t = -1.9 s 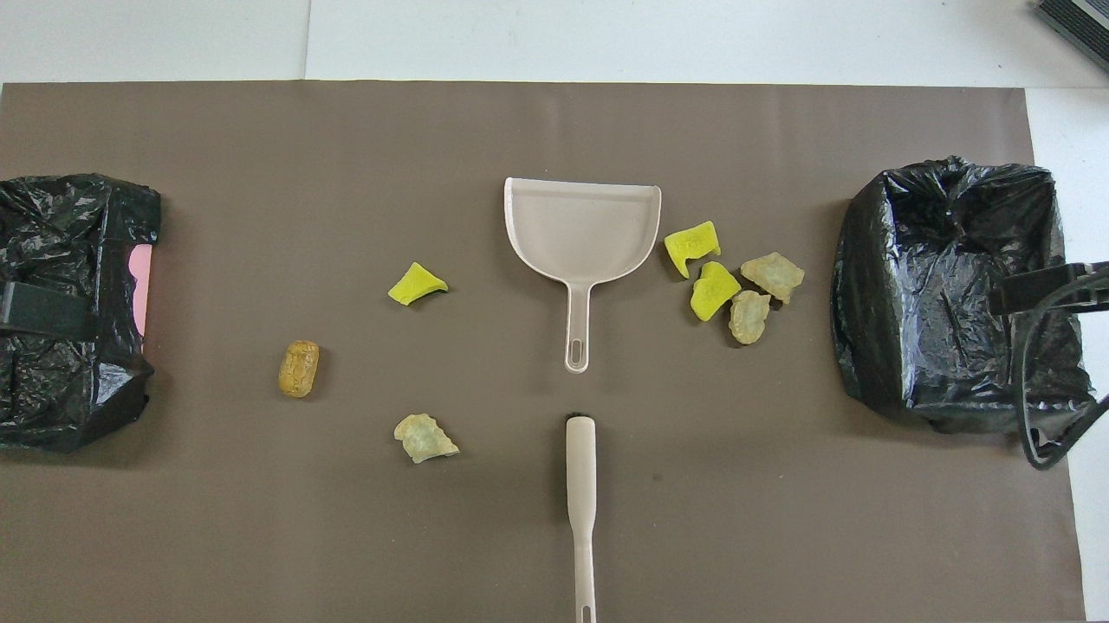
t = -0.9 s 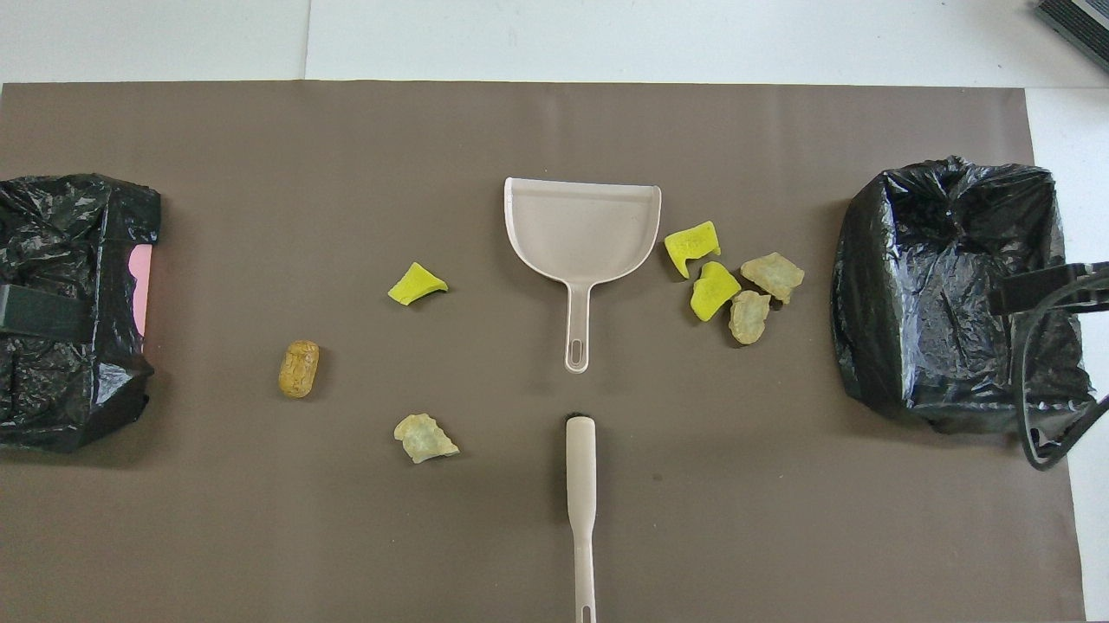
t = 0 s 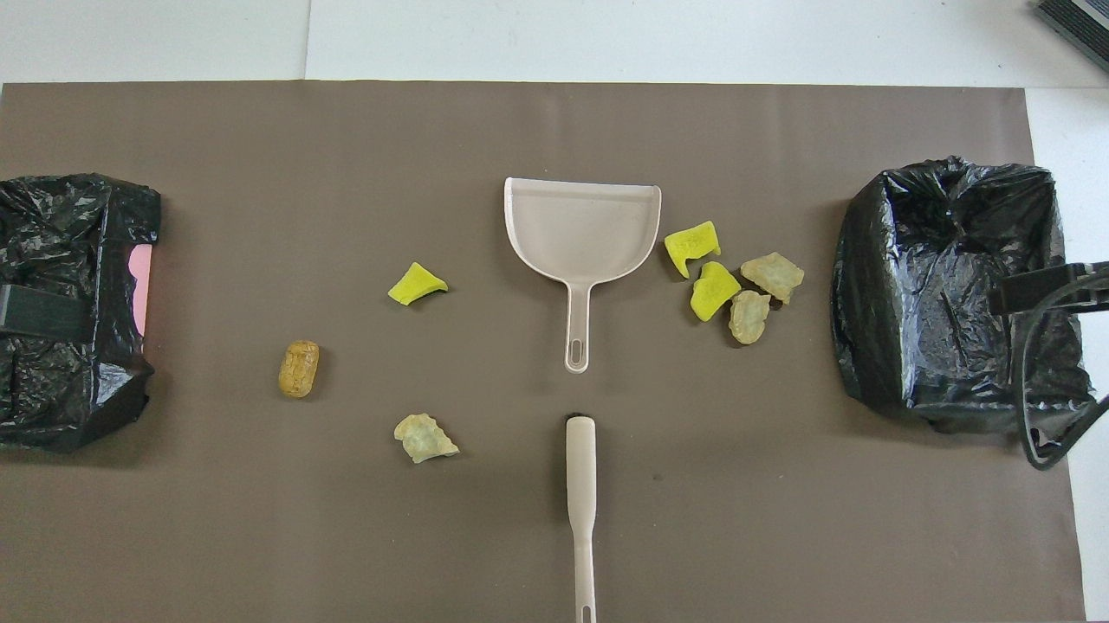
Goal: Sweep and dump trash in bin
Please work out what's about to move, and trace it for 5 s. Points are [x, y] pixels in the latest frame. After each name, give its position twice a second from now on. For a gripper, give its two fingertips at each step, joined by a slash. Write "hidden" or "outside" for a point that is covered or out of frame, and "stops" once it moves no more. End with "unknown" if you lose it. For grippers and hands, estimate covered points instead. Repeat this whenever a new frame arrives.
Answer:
robot's left gripper: [77, 333]/outside [77, 333]/outside [108, 341]/outside [233, 418]/[121, 404] [369, 483]/[270, 467] [517, 542]/[430, 532] [571, 607]/[491, 595] [617, 620]/[545, 613] [608, 600]/[552, 597] [599, 592]/[556, 590] [582, 582]/[563, 582]
robot's right gripper: [1093, 297]/[996, 302] [1093, 297]/[996, 302] [1093, 297]/[996, 302] [1092, 298]/[995, 303] [985, 296]/[896, 308] [861, 277]/[782, 283] [712, 278]/[641, 274] [633, 283]/[568, 276] [615, 293]/[551, 287] [609, 301]/[551, 297] [591, 303]/[570, 302]

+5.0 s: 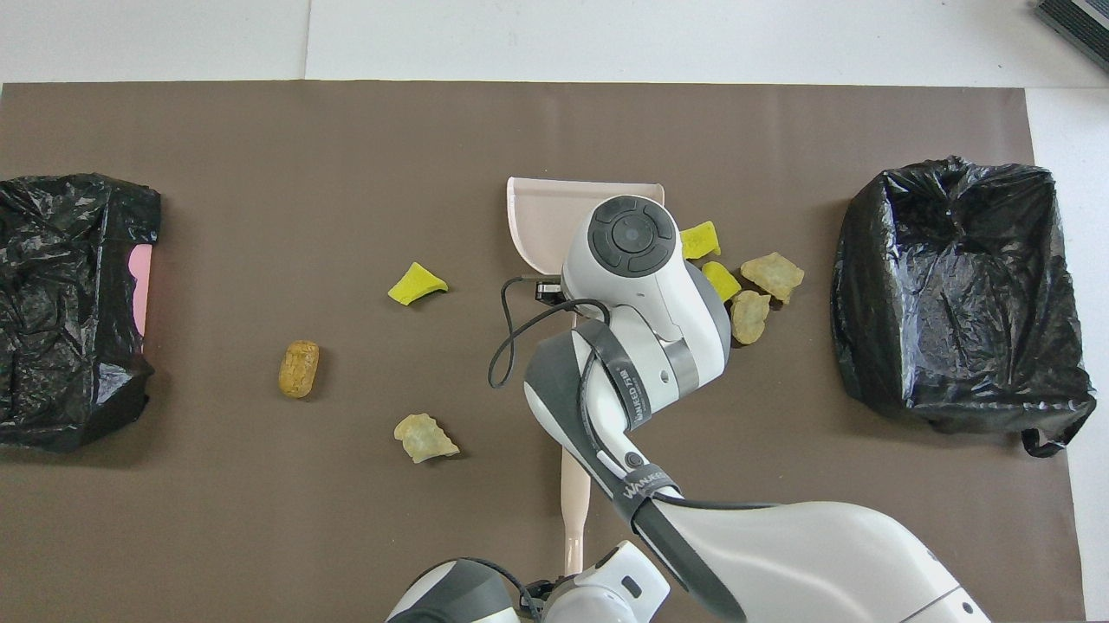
beige dustpan: [584, 247] [597, 236] [618, 266] [630, 302] [589, 346] [563, 373] stops
beige hand brush: [575, 510] [502, 470] [413, 444] [309, 414] [225, 419] [308, 428] [372, 435] [380, 452] [405, 486] [431, 456] [448, 423]
brown nugget: [300, 367] [300, 367] [300, 367] [300, 367] [300, 367] [338, 353] [388, 337] [407, 331] [409, 331] stops
pale crumpled scrap: [425, 438] [425, 438] [425, 438] [425, 438] [425, 438] [425, 438] [426, 438] [433, 439] [435, 435] [447, 412] [467, 381]
robot's left gripper: [583, 583]/[564, 582] [515, 551]/[495, 551] [437, 537]/[416, 538] [332, 478]/[310, 484] [242, 467]/[221, 477] [331, 489]/[312, 496] [394, 490]/[375, 496] [420, 506]/[401, 515] [461, 535]/[447, 551] [503, 499]/[492, 516] [499, 460]/[484, 472]
robot's right gripper: [591, 303]/[570, 302] [617, 295]/[595, 297] [676, 301]/[656, 312] [708, 333]/[695, 351] [672, 358]/[665, 379] [640, 383]/[635, 404] stops

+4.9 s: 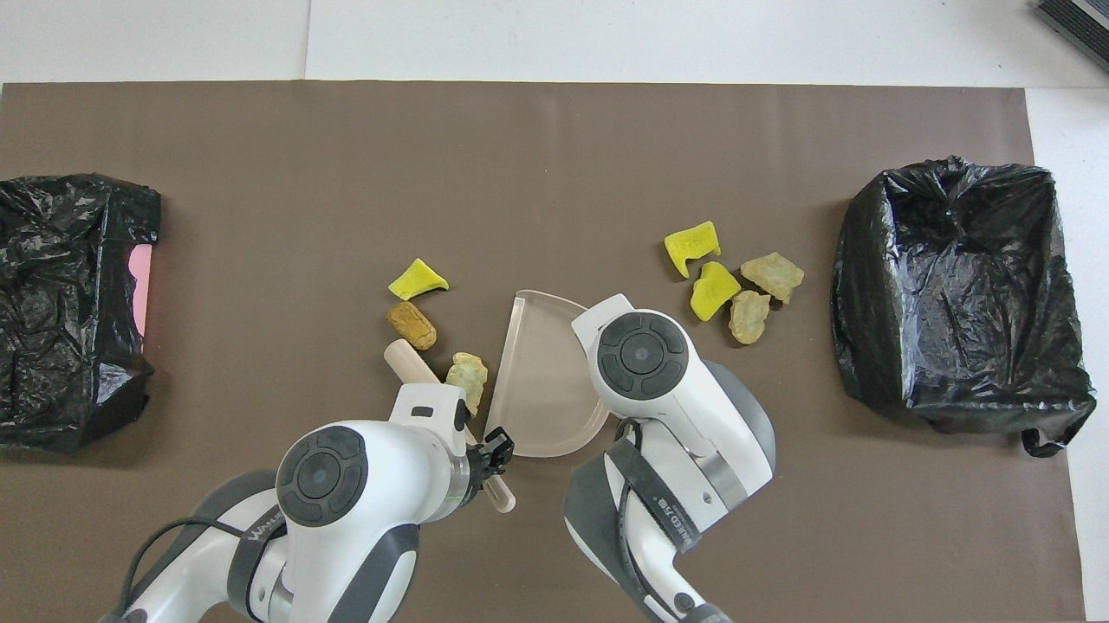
beige dustpan: [558, 377] [558, 377] [558, 377] [558, 377] [558, 377] [558, 377] [558, 377] [559, 375] [603, 361] [716, 343] [867, 295]
beige hand brush: [449, 424] [446, 416] [410, 381] [347, 322] [347, 321] [405, 371] [467, 404] [467, 400] [442, 392] [455, 431] [520, 524]
yellow sponge scrap: [418, 280] [415, 278] [414, 277] [414, 277] [417, 276] [469, 302] [533, 328] [553, 332] [595, 319] [700, 296] [853, 243]
brown nugget: [412, 325] [420, 312] [425, 305] [425, 305] [425, 305] [474, 335] [531, 362] [547, 366] [585, 352] [690, 330] [837, 282]
pale crumpled scrap: [464, 382] [477, 376] [485, 372] [483, 372] [483, 372] [495, 383] [521, 398] [532, 401] [571, 388] [674, 370] [813, 323]
robot's left gripper: [496, 463]/[481, 476] [489, 460]/[472, 467] [401, 441]/[380, 443] [337, 384]/[317, 379] [324, 381]/[306, 375] [377, 432]/[360, 426] [464, 476]/[446, 470] [462, 467]/[444, 462] [429, 450]/[410, 447] [463, 497]/[443, 498] [532, 598]/[513, 600]
robot's right gripper: [637, 382]/[632, 403] [637, 382]/[632, 403] [637, 382]/[632, 403] [637, 382]/[632, 403] [637, 382]/[632, 403] [637, 382]/[632, 403] [637, 382]/[632, 403] [637, 382]/[632, 403] [666, 372]/[660, 393] [813, 354]/[807, 378] [977, 320]/[969, 345]

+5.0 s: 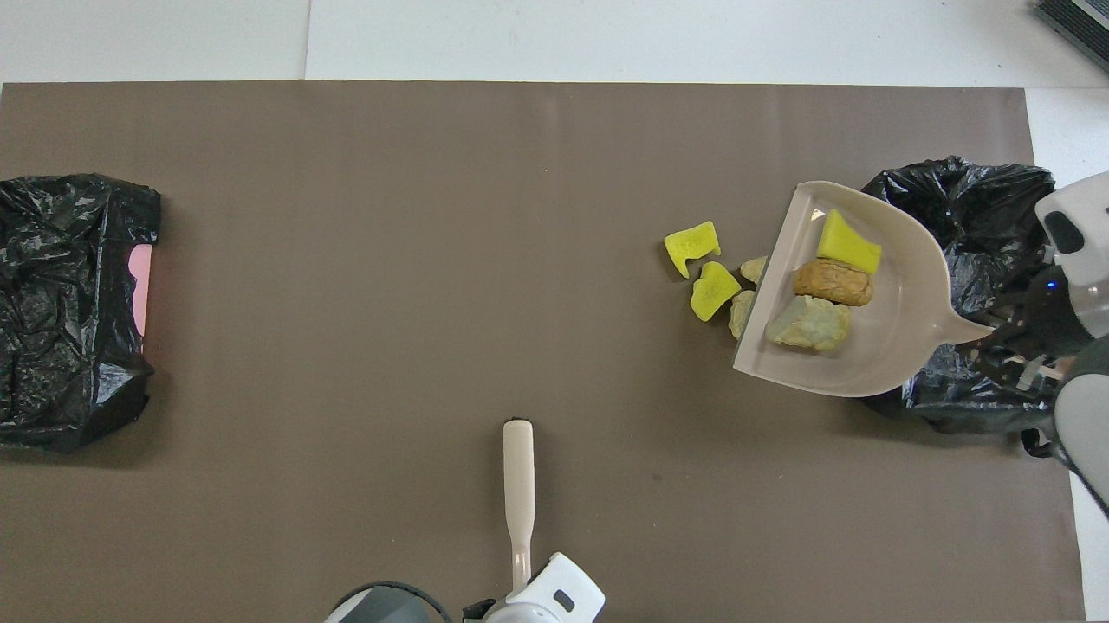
beige dustpan: [863, 296] [1020, 269] [1065, 258] [1066, 274] [1064, 286] [1061, 284] [1058, 289] [1063, 297] [1047, 301] [977, 295] [866, 275]
beige hand brush: [520, 523] [544, 576] [542, 590] [545, 582] stops
yellow sponge scrap: [849, 244] [1013, 217] [1051, 210] [1037, 234] [1025, 253] [1018, 259] [997, 280] [976, 279] [967, 279] hidden hidden
brown nugget: [834, 282] [996, 258] [1035, 253] [972, 277] [922, 297] [922, 299] [922, 299] [922, 299] [922, 299] [922, 299] hidden
pale crumpled scrap: [809, 324] [968, 301] [1011, 298] [1014, 319] [1017, 335] [1016, 330] [984, 328] [981, 328] [981, 327] hidden hidden
robot's left gripper: [532, 597]/[513, 598] outside outside outside [561, 508]/[483, 510] [441, 353]/[356, 345] [241, 287]/[141, 273] [47, 314]/outside [19, 307]/outside [22, 319]/outside [29, 332]/outside
robot's right gripper: [974, 320]/[965, 346] outside outside outside outside outside outside outside outside [1102, 286]/[1098, 318] [982, 317]/[964, 341]

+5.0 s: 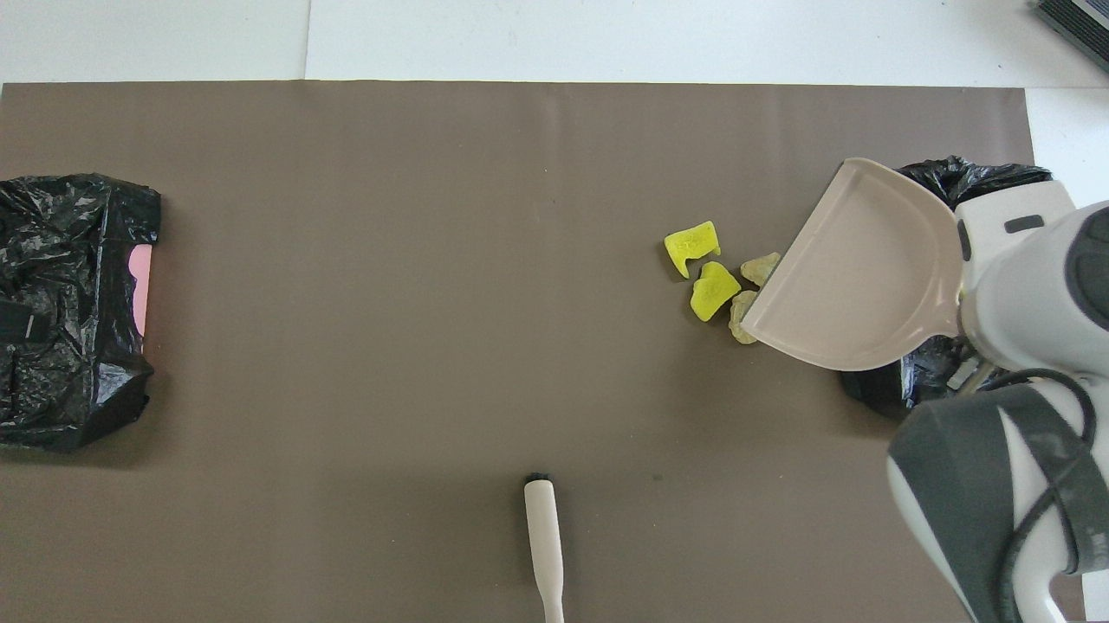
beige dustpan: [870, 275] [717, 284] [604, 261] [531, 251] [521, 258] stops
robot's left gripper: [29, 332]/outside [28, 341]/outside [28, 342]/outside [27, 342]/outside [28, 342]/outside [39, 355]/outside [64, 345]/outside [236, 316]/[141, 291] [407, 275]/[327, 262] [534, 303]/[465, 298] [543, 341]/[478, 336]
robot's right gripper: [986, 316]/[968, 341] [773, 353]/[750, 365] [634, 333]/[610, 337] [537, 309]/[516, 310] [533, 318]/[512, 319] [547, 316]/[500, 318] [624, 318]/[554, 317] [608, 418]/[534, 418] [603, 550]/[530, 556] outside outside

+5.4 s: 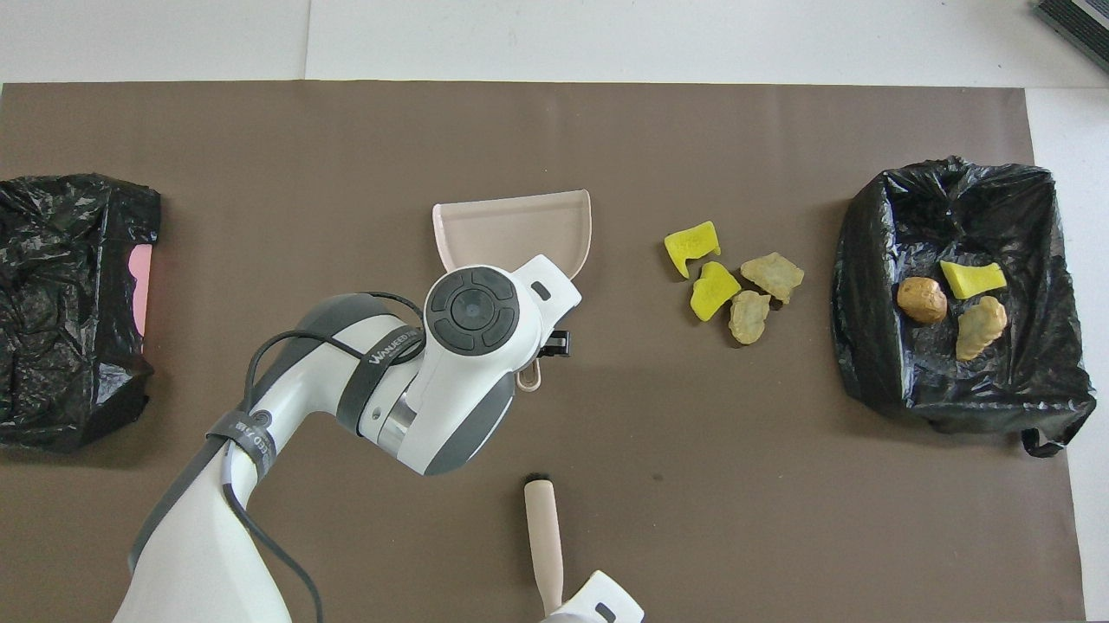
beige dustpan: [515, 263] [515, 263] [516, 263] [512, 266] [507, 271] [503, 287] [515, 307] [515, 308] stops
beige hand brush: [548, 576] [553, 575] [561, 557] [625, 510] [700, 453] [786, 360] [837, 303] [820, 308] [772, 324] [703, 340] [625, 353]
notched yellow sponge scrap: [691, 246] [691, 246] [691, 246] [691, 246] [691, 246] [691, 246] [691, 246] [691, 246] [679, 242] [644, 232] [614, 226]
yellow sponge scrap: [714, 291] [714, 291] [714, 291] [714, 291] [714, 291] [714, 291] [714, 291] [707, 291] [681, 295] [623, 307] [559, 317]
pale crumpled scrap: [773, 275] [773, 275] [773, 275] [773, 275] [773, 275] [773, 275] [773, 275] [761, 274] [726, 274] [662, 282] [592, 293]
small pale lumpy scrap: [749, 317] [749, 317] [749, 317] [749, 317] [749, 317] [749, 317] [749, 317] [743, 317] [721, 322] [666, 335] [593, 351]
robot's left gripper: [543, 344]/[482, 341] [543, 349]/[491, 347] [539, 355]/[508, 354] [530, 351]/[507, 350] [458, 350]/[437, 339] [411, 339]/[399, 318] [412, 360]/[402, 336] [414, 381]/[398, 342] [420, 364]/[411, 343] stops
robot's right gripper: outside outside outside [626, 582]/[606, 582] [710, 513]/[690, 513] [801, 409]/[781, 411] [853, 352]/[833, 355] [854, 348]/[835, 352] [796, 364]/[778, 368] [723, 385]/[705, 388] [632, 403]/[615, 404]

